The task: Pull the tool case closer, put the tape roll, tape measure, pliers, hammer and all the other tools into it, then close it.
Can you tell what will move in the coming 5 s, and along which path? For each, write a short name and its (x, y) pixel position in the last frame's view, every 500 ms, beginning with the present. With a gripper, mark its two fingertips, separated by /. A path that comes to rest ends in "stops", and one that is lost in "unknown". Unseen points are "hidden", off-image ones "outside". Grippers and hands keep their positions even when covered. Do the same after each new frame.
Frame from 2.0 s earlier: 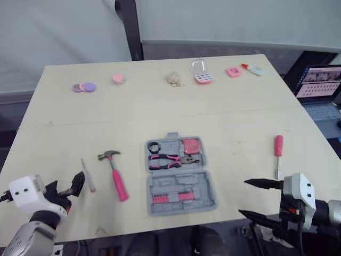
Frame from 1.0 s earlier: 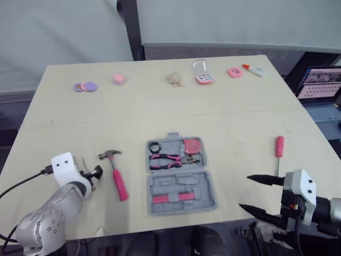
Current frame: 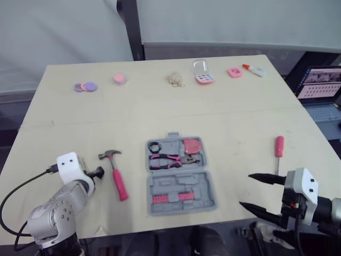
clear tester screwdriver: (88, 177) (88, 175) (87, 174) (84, 165) (122, 155) (147, 172) (155, 171) (163, 171) (169, 172) (171, 173) (173, 174)
left gripper: (82, 173)/(100, 169) (84, 174)/(94, 171) (85, 174)/(88, 173) (82, 166)/(85, 165) (120, 154)/(122, 157) (144, 170)/(146, 173) (153, 170)/(154, 173) (161, 170)/(162, 173) (167, 171)/(168, 174) (170, 172)/(171, 175) (173, 174)/(173, 177)
right gripper: (248, 175)/(239, 202) (247, 174)/(238, 200) (247, 172)/(238, 199) (247, 171)/(238, 197) (248, 171)/(238, 196) (249, 175)/(239, 201) (250, 177)/(240, 204) (251, 180)/(241, 206) (251, 182)/(241, 208) stops

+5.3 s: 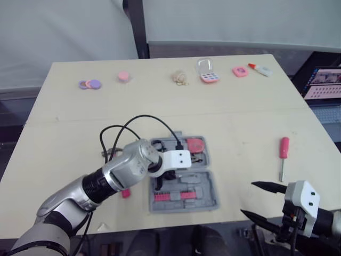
left gripper: (174, 174)/(175, 178) (174, 174)/(174, 178) (170, 169)/(173, 184) (181, 153)/(183, 160) (175, 161)/(176, 164) (174, 167)/(174, 169) (174, 170)/(174, 172) (174, 171)/(174, 173) (174, 171)/(174, 173) (175, 172)/(175, 174) (173, 168)/(173, 170)

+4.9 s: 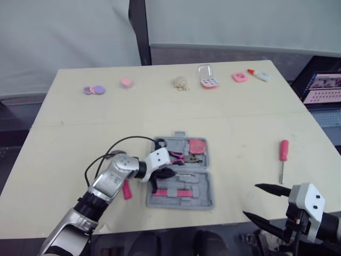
left gripper: (175, 173)/(175, 174) (161, 149)/(161, 151) (97, 187)/(98, 189) (80, 203)/(94, 209) (72, 204)/(96, 210) (79, 186)/(104, 187) (86, 179)/(110, 175) (95, 171)/(115, 168) (103, 163)/(120, 161) (110, 159)/(123, 157) (115, 159)/(123, 157)
right gripper: (255, 185)/(242, 211) (251, 171)/(239, 197) (242, 180)/(232, 204) (243, 182)/(233, 207) (247, 177)/(237, 202) (245, 165)/(238, 192) (236, 161)/(231, 191) (239, 162)/(233, 191) (241, 162)/(235, 192) (244, 162)/(237, 192) (246, 162)/(239, 191)

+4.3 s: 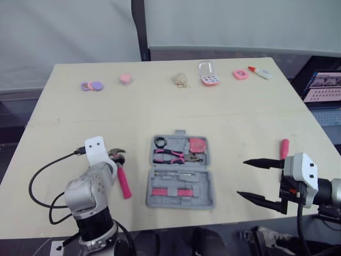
pink-handled hammer: (120, 172) (121, 172) (121, 172) (111, 165) (101, 157) (109, 161) (126, 170) (152, 171) (169, 174) (177, 175) (181, 177)
left gripper: (108, 158)/(123, 157) (113, 159)/(123, 157) (118, 159)/(124, 157) (109, 150)/(114, 149) (100, 141)/(104, 140) (125, 149)/(126, 152) (148, 165)/(148, 169) (174, 171)/(174, 175) (191, 175)/(191, 180) (199, 176)/(199, 181) (202, 178)/(202, 183)
right gripper: (243, 162)/(237, 192) (245, 162)/(238, 191) (247, 162)/(240, 191) (248, 161)/(240, 190) (249, 160)/(240, 188) (247, 163)/(239, 191) (248, 172)/(239, 200) (251, 177)/(242, 206) (253, 180)/(244, 210) (254, 181)/(245, 211) (256, 181)/(246, 211)

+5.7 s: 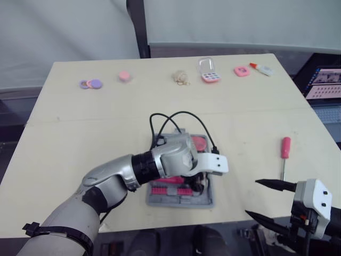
left gripper: (202, 175)/(202, 189) (205, 164)/(207, 174) (194, 168)/(196, 174) (184, 172)/(184, 174) (180, 178)/(180, 180) (180, 179)/(180, 181) (181, 181)/(181, 183) (181, 183)/(181, 185) (173, 184)/(173, 186) (136, 181)/(137, 184) (99, 196)/(112, 218)
right gripper: (255, 181)/(245, 211) (254, 176)/(244, 205) (255, 176)/(245, 205) (255, 175)/(245, 204) (256, 177)/(246, 205) (256, 176)/(246, 205) (258, 176)/(247, 204) (260, 175)/(249, 203) (259, 172)/(248, 200) (249, 177)/(239, 204) (239, 186)/(229, 212)

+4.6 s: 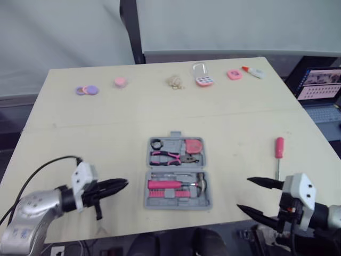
pink-handled screwdriver: (279, 156) (279, 156) (279, 156) (279, 155) (277, 153) (275, 151) (275, 151) (275, 151) (274, 152) (253, 164) (226, 178)
left gripper: (127, 180)/(128, 183) (101, 193)/(114, 216) (117, 179)/(126, 208) (134, 173)/(140, 206) (135, 174)/(143, 206) (136, 174)/(146, 205) (135, 173)/(146, 203) (135, 171)/(146, 201) (135, 172)/(146, 201) (126, 180)/(133, 211) (115, 190)/(118, 223)
right gripper: (247, 179)/(237, 205) (240, 185)/(230, 211) (255, 176)/(240, 196) (295, 157)/(271, 165) (292, 148)/(271, 153) (289, 142)/(271, 143) (285, 144)/(266, 146) (280, 143)/(269, 146) (277, 144)/(270, 147) (252, 156)/(246, 160) (221, 172)/(216, 177)

